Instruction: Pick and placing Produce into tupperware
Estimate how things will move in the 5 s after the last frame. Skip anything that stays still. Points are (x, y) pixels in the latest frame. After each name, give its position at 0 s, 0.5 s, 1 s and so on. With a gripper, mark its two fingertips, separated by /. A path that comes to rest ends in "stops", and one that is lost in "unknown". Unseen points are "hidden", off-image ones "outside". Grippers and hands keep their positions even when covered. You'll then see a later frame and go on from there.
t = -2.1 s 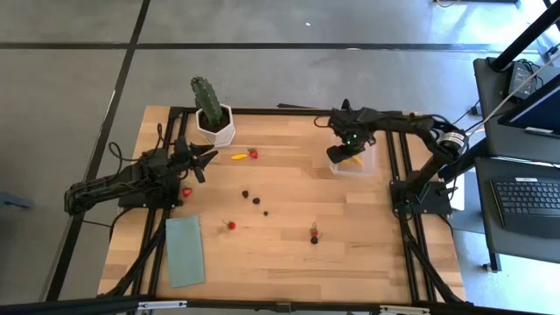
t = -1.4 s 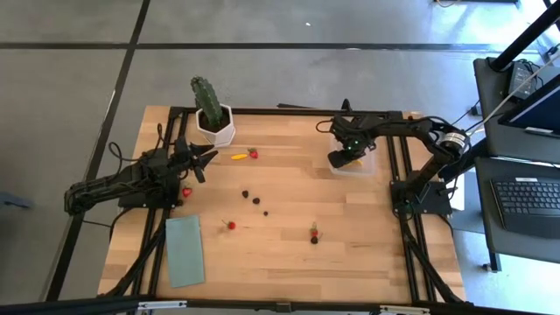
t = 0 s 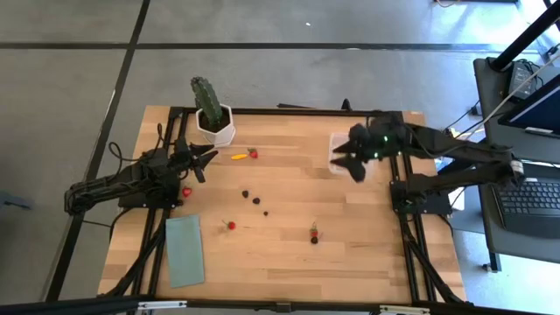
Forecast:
dark cherry: (314, 240) (314, 240) (314, 240) (314, 240) (314, 240) (314, 241) (314, 242) (313, 243) (313, 245) (317, 217) hidden
robot's right gripper: (330, 163)/(333, 153) (318, 209)/(318, 195) (316, 241)/(317, 226) (309, 249)/(312, 235) (312, 250)/(315, 237) (314, 248)/(317, 235) (311, 250)/(313, 237) (310, 250)/(311, 240) (310, 249)/(311, 243) (311, 231)/(313, 225) (343, 166)/(348, 165)

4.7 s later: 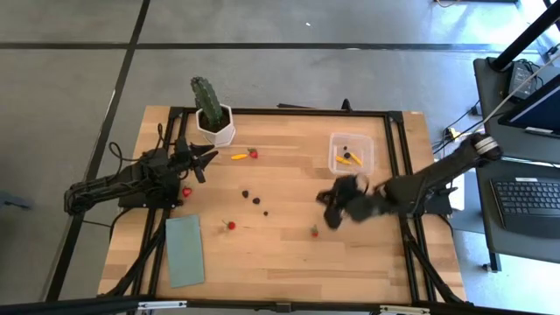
dark cherry: (320, 198) hidden hidden hidden (345, 170) (345, 170) hidden (345, 170) stops
robot's right gripper: (316, 199)/(319, 195) (352, 160)/(357, 159) (351, 156)/(356, 155) (344, 161)/(350, 159) (341, 160)/(350, 158) (320, 142)/(328, 137) (314, 164)/(319, 154) (318, 219)/(320, 208) (322, 223)/(324, 214) (322, 226)/(324, 213) (322, 227)/(324, 213)

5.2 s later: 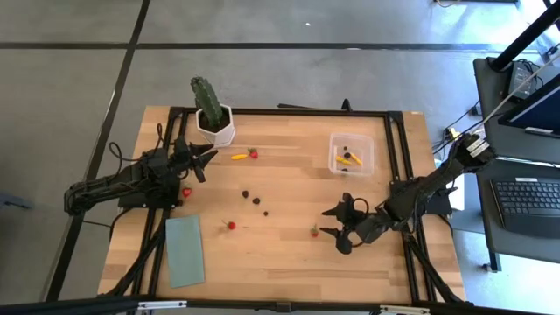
robot's right gripper: (320, 229)/(322, 215) (315, 235)/(318, 222) (313, 239)/(316, 226) (310, 241)/(312, 228) (311, 238)/(313, 229) (310, 230)/(311, 226) (327, 167)/(330, 164) (352, 150)/(356, 149) (345, 153)/(349, 152) (340, 158)/(344, 156) (341, 159)/(346, 157)

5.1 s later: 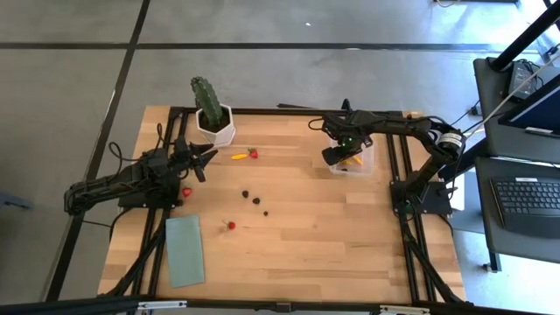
robot's right gripper: (340, 160)/(347, 157) (341, 161)/(352, 154) (326, 140)/(337, 134) (288, 126)/(295, 112) (273, 183)/(273, 165) (265, 204)/(265, 187) (260, 221)/(261, 206) (263, 223)/(264, 209) (259, 217)/(262, 203) (261, 218)/(264, 205) (261, 221)/(264, 208)

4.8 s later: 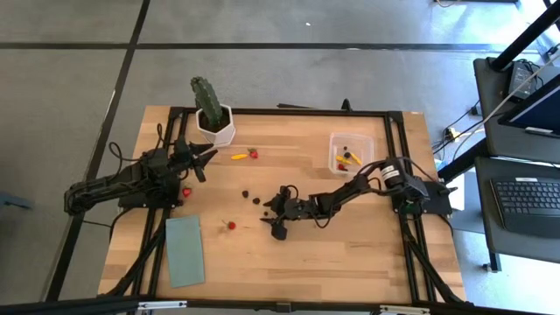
small blueberry: (266, 214) (266, 213) (267, 211) hidden hidden hidden hidden (338, 162) stops
robot's left gripper: (214, 145)/(217, 150) (214, 145)/(217, 150) (214, 145)/(217, 150) (214, 145)/(217, 150) (214, 145)/(217, 150) (213, 144)/(216, 149) (213, 144)/(217, 149) (213, 144)/(217, 149) (214, 145)/(219, 154) (219, 153)/(222, 164) (233, 160)/(234, 174)
robot's right gripper: (261, 220)/(264, 207) (262, 219)/(264, 210) (265, 214)/(265, 212) (271, 183)/(272, 180) (344, 144)/(347, 144) (347, 152)/(349, 151) (342, 158)/(344, 158) (341, 160)/(350, 156) (332, 134)/(344, 128) (321, 125)/(331, 116) (319, 125)/(329, 116)

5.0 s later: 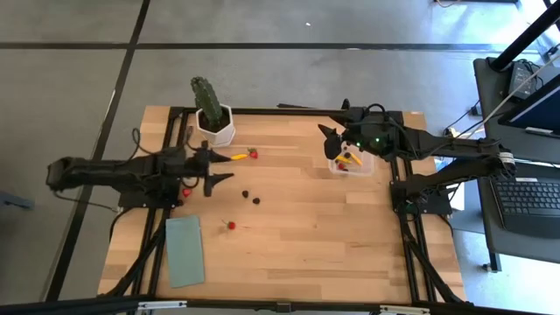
blackberry: (256, 201) (256, 201) (256, 201) (256, 201) (256, 201) hidden hidden hidden hidden (339, 165) hidden
robot's left gripper: (233, 160)/(234, 174) (254, 179)/(254, 193) (259, 194)/(258, 208) (259, 198)/(259, 210) (259, 198)/(259, 206) (259, 199)/(259, 204) (286, 177)/(286, 182) (327, 145)/(328, 149) (346, 152)/(347, 156) (343, 153)/(345, 160) (343, 136)/(345, 145)
robot's right gripper: (319, 125)/(329, 116) (317, 127)/(328, 118) (318, 129)/(329, 120) (319, 130)/(329, 121) (319, 130)/(329, 121) (319, 130)/(329, 121) (321, 128)/(331, 119) (341, 115)/(350, 106) (345, 116)/(354, 107) stops

